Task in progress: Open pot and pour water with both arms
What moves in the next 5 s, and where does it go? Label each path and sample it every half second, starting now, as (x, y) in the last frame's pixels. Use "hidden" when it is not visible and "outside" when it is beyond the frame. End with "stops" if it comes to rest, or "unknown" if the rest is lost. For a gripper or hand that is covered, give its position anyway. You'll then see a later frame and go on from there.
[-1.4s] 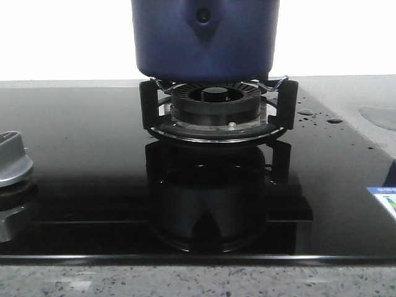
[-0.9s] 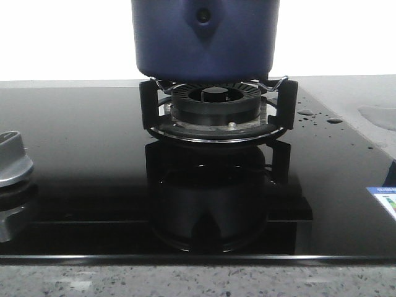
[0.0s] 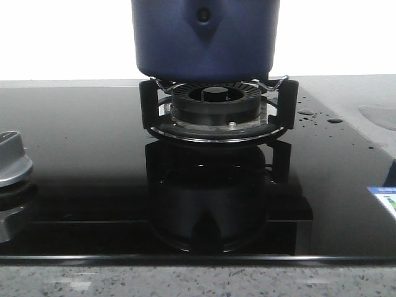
dark blue pot: (205, 38) (205, 38) (205, 38) (205, 38) (208, 39) (211, 39) stops

